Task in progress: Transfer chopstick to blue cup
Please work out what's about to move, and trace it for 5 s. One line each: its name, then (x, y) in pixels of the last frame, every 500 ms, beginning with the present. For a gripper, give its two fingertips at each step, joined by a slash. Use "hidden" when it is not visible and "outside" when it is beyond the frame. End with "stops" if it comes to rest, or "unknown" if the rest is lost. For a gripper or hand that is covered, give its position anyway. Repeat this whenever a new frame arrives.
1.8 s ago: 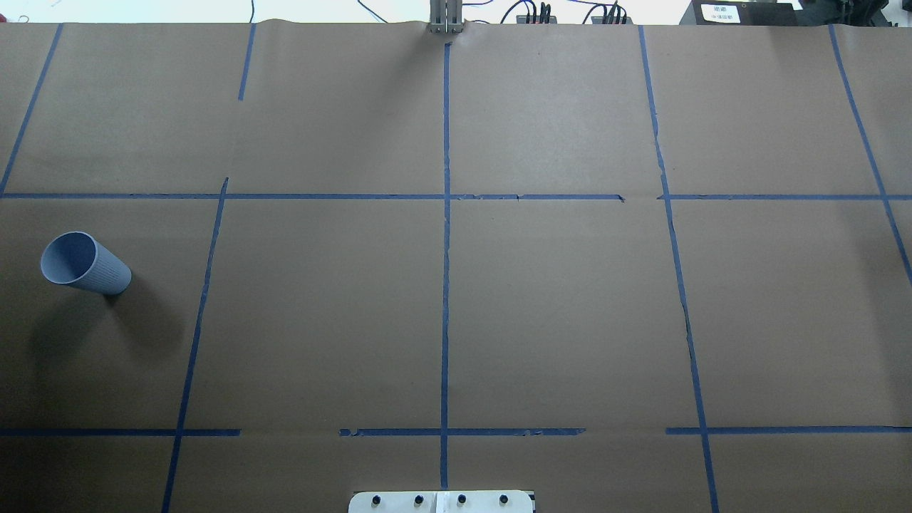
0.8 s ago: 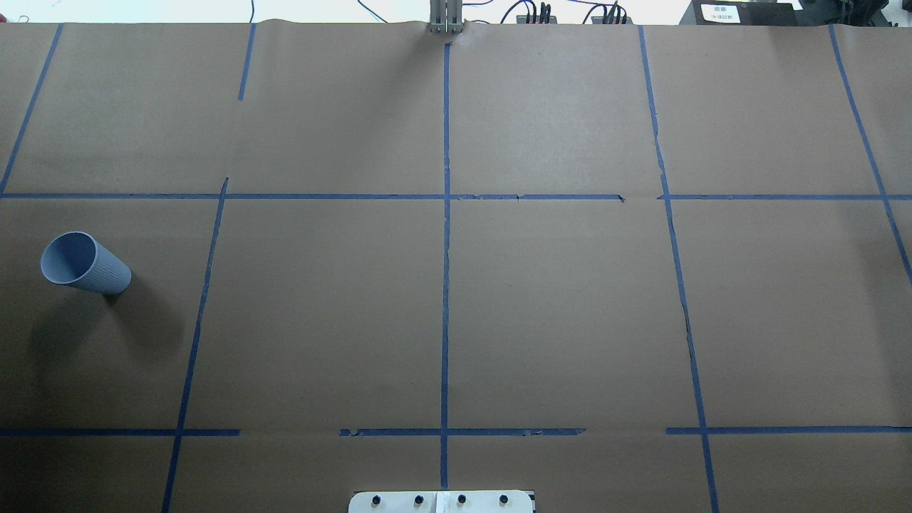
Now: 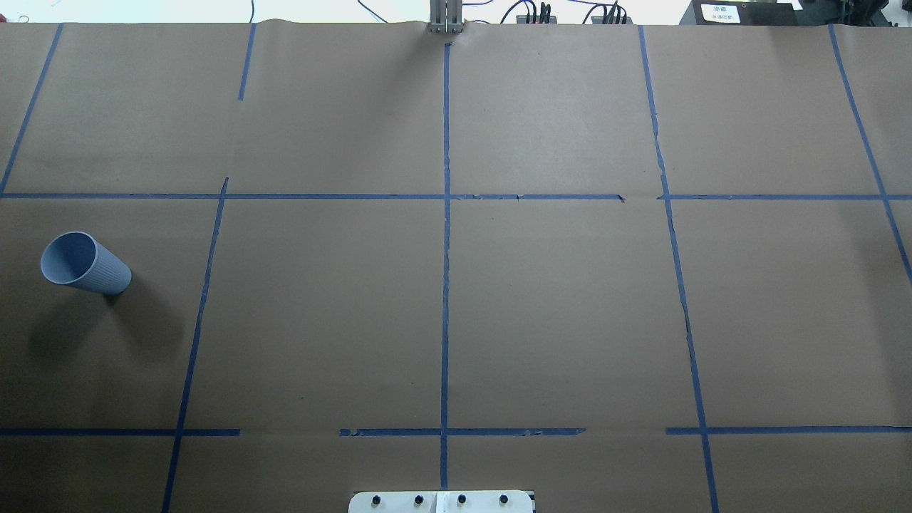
blue cup: (86, 264) (86, 264) (86, 264) (86, 264) (86, 263) (97, 251) (220, 232) (405, 249) (446, 249) (448, 256) (447, 259)
robot's left gripper: outside outside/(23, 221) (5, 252)/(61, 249) (23, 268)/(76, 266) (50, 268)/(66, 267) (64, 257)/(67, 257) (165, 218)/(168, 218) (368, 253)/(371, 252) (423, 253)/(426, 252) (425, 258)/(431, 257) (397, 248)/(441, 237)

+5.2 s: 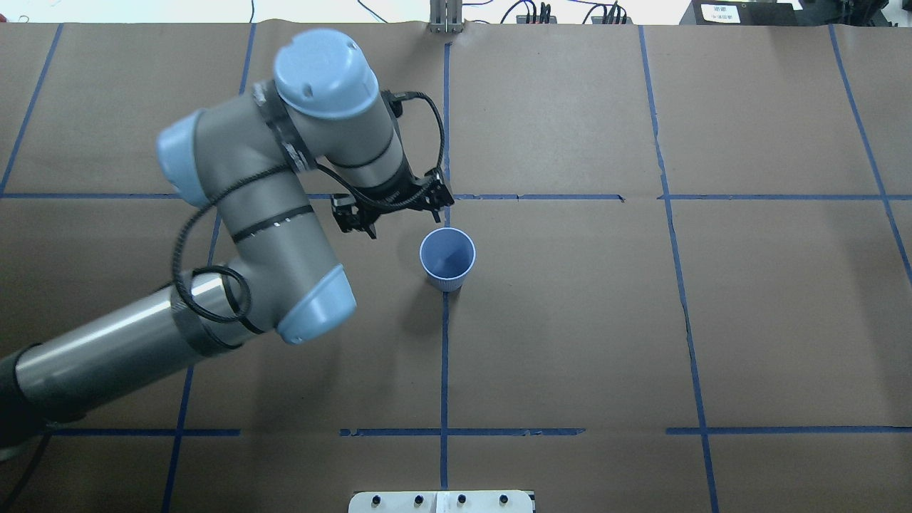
robot's left gripper: (377, 233)/(435, 219) (298, 190)/(364, 176) (279, 185)/(346, 172) (277, 186)/(345, 172) (262, 193)/(330, 179) (243, 187)/(312, 172) (239, 181)/(307, 165) (239, 182)/(307, 166) (222, 185)/(291, 169) (103, 152)/(174, 147) outside/(11, 144)

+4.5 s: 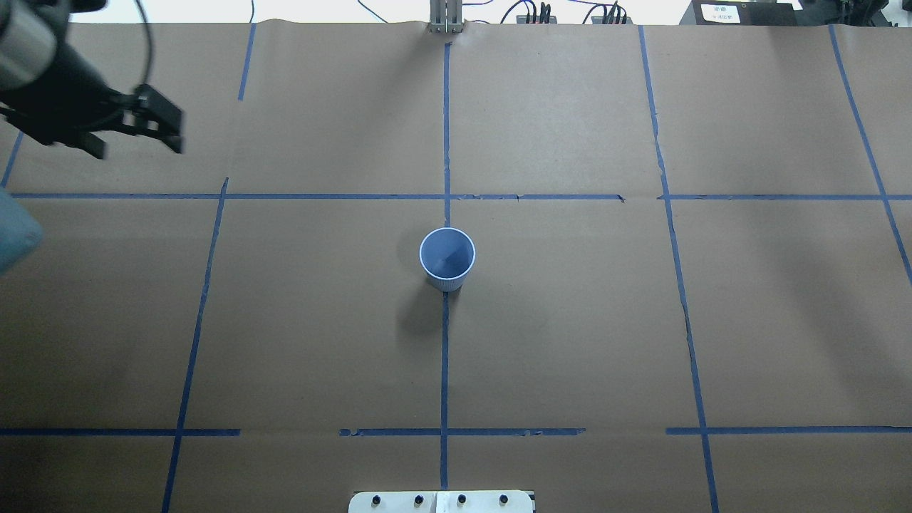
pink chopstick: hidden hidden hidden (594, 178) (470, 234) (436, 253) (426, 263) (427, 271) stops
robot's left gripper: (113, 155)/(185, 149) outside/(19, 144) outside outside outside outside outside outside outside outside outside
robot's right gripper: outside outside (750, 147)/(755, 149) (566, 208)/(571, 209) (465, 245)/(469, 246) (425, 262)/(429, 263) (420, 264)/(426, 266) (399, 248)/(449, 263) (484, 180)/(554, 201) (678, 142)/(749, 145) (816, 143)/(888, 140)

